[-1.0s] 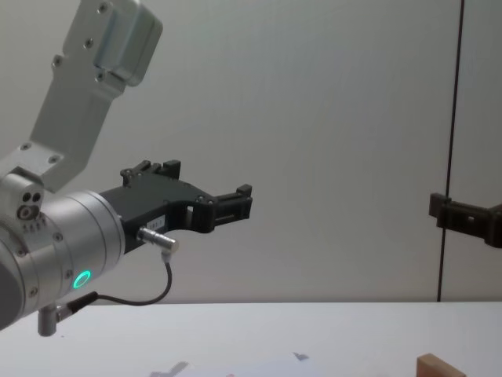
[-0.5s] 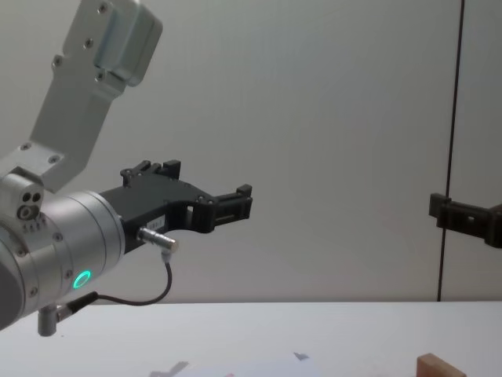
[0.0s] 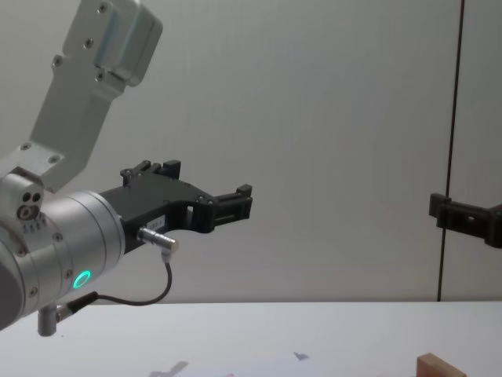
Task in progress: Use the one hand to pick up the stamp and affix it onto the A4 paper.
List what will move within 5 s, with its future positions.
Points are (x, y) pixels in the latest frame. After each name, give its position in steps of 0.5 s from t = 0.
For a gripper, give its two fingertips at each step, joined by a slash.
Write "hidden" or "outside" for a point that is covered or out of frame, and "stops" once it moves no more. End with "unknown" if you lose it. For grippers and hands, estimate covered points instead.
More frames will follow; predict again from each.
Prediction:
wooden stamp: (438, 371) (438, 371) (438, 371) (438, 371) (438, 371) (437, 371) (435, 370) (405, 348) (368, 320) (331, 293) hidden
right gripper: (435, 203)/(500, 181) (446, 217)/(500, 194) (471, 287)/(500, 261) (468, 355)/(500, 327) (435, 375)/(496, 350) (411, 375)/(469, 357) (414, 375)/(448, 361) (387, 350)/(414, 338) (353, 317)/(377, 308) (319, 285)/(341, 278) outside

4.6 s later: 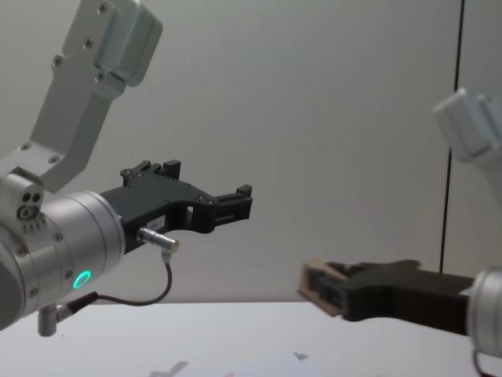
wooden stamp: (323, 287) hidden hidden hidden hidden (318, 304) (341, 317) (380, 339) (411, 357) (408, 361) (406, 365)
right gripper: (312, 279)/(333, 272) outside outside outside outside (308, 295)/(331, 289) (331, 309)/(354, 303) (370, 334)/(391, 327) (399, 355)/(421, 346) (390, 361)/(421, 348) (382, 368)/(421, 351)

